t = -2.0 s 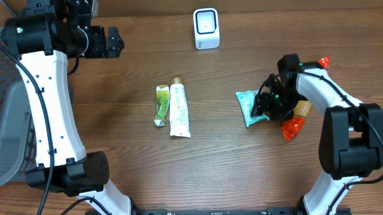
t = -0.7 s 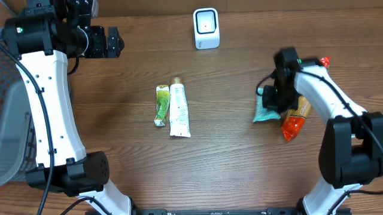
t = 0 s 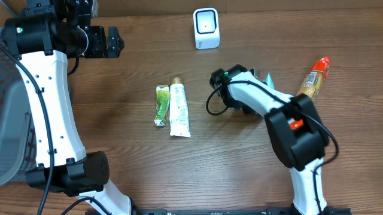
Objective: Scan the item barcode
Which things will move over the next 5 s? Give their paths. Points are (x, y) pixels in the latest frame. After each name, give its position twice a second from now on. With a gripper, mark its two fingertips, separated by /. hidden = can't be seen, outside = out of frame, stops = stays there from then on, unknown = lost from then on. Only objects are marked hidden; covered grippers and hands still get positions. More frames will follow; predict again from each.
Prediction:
teal packet: (263, 90) (254, 99) (253, 106) (253, 107) (249, 104) (239, 94) (230, 85) (225, 47) (221, 2) (210, 15) (210, 14)
robot's right gripper: (274, 100)/(275, 100) (255, 111)/(258, 109) (229, 105)/(250, 98) (248, 112)/(274, 103) (247, 118)/(269, 109) (255, 119)/(256, 119) (229, 98)/(230, 98) (227, 51)/(230, 51) (229, 20)/(233, 19) (221, 27)/(224, 26) (226, 29)/(229, 27)

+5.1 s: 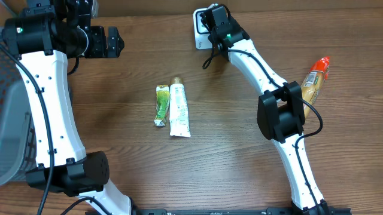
teal packet: (209, 14) (199, 14) (203, 13) hidden (247, 31) (270, 102) (295, 117) (315, 112) hidden (315, 112) (315, 112)
spaghetti pack with red ends: (306, 99) (306, 99) (306, 99) (306, 99) (306, 99) (309, 99) (324, 102) (343, 102) stops
robot's right gripper: (227, 29)/(229, 27) (213, 29)/(215, 27) (217, 28)/(219, 26) (219, 30)/(221, 28) (266, 55)/(270, 55) (271, 108)/(274, 109) (298, 122)/(301, 123) (293, 89)/(316, 94) (213, 92)/(235, 92) (184, 108)/(205, 105) (180, 116)/(190, 117)

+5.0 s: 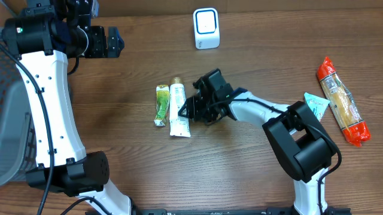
white tube with gold cap: (179, 108) (193, 107) (209, 104) (219, 100) (219, 100) (218, 101) (216, 101) (232, 56) (237, 29) (227, 29) hidden
robot's right gripper: (180, 116)/(190, 117) (183, 121)/(183, 121) (219, 115)/(219, 115) (222, 104)/(242, 100) (217, 110)/(237, 110) (213, 106)/(227, 111) (215, 110)/(216, 110) (234, 74)/(235, 74) (235, 41)/(235, 41) (210, 43)/(210, 43) (219, 20)/(219, 20)

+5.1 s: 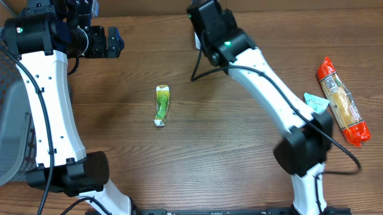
white tube with gold cap: hidden (221, 12) (223, 13) (221, 16) hidden hidden hidden (300, 85) (302, 89) stops
robot's right gripper: (219, 18)/(220, 18) (238, 16)/(239, 15) (231, 18)/(232, 17) (230, 23)/(231, 23) (232, 24)/(233, 24) (235, 25)/(235, 25) (259, 35)/(260, 34) (293, 88)/(295, 88) (288, 76)/(306, 83) (198, 80)/(218, 77) (160, 114)/(177, 107)

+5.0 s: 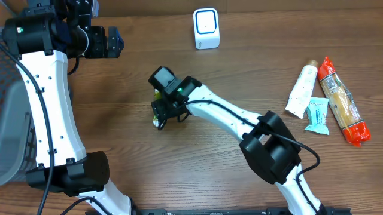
green sachet: (160, 106) (168, 103) (174, 102) (174, 102) (174, 102) (172, 102) (172, 104) (180, 105) (189, 105) (190, 105) (190, 102)
robot's right gripper: (159, 115)/(176, 108) (195, 107)/(213, 104) (183, 101)/(200, 91) (173, 107)/(188, 95) (185, 96)/(200, 90) (177, 106)/(187, 104) (174, 112)/(174, 112) (194, 106)/(194, 106) (193, 110)/(204, 106) (187, 111)/(199, 106) (193, 111)/(195, 111)

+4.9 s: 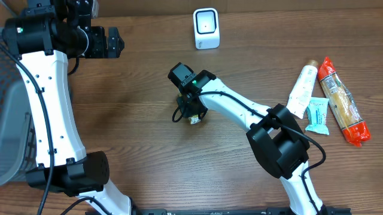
green sachet: (190, 105) (190, 87) (228, 34) (222, 26) (217, 19) (213, 14) hidden hidden hidden hidden (220, 16)
robot's right gripper: (193, 110)/(194, 110) (189, 95)/(190, 95) (225, 42)/(225, 43) (218, 3)/(218, 2) (211, 6)/(211, 7) (218, 39)/(219, 39) (222, 7)/(224, 7) (212, 12)/(214, 12) (213, 17)/(214, 16) (209, 20)/(211, 20) (206, 39)/(207, 39)

